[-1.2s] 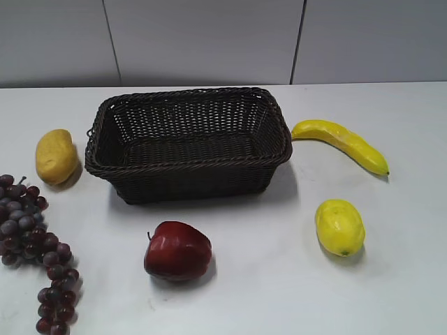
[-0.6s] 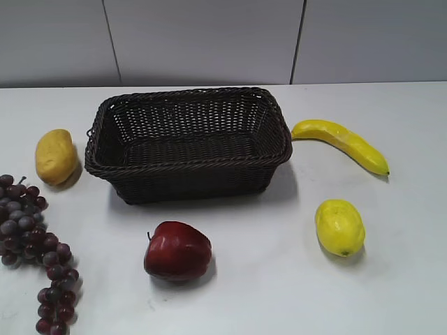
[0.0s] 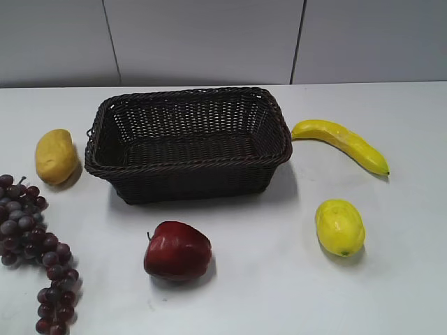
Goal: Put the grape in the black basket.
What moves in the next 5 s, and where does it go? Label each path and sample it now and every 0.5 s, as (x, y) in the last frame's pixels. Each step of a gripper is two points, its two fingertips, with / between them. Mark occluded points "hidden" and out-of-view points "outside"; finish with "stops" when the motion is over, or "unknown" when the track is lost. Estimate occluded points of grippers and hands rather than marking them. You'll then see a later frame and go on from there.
bunch of dark purple grapes: (34, 246) (34, 246) (33, 247) (32, 248) (27, 174) (20, 81) (52, 63) (114, 103) (165, 137) (163, 139) (161, 141)
robot's left gripper: outside outside outside/(22, 208) (3, 223)/(33, 216) outside/(17, 198) outside outside (150, 73)/(166, 71) (145, 95)/(180, 94) (90, 22)/(132, 25) outside

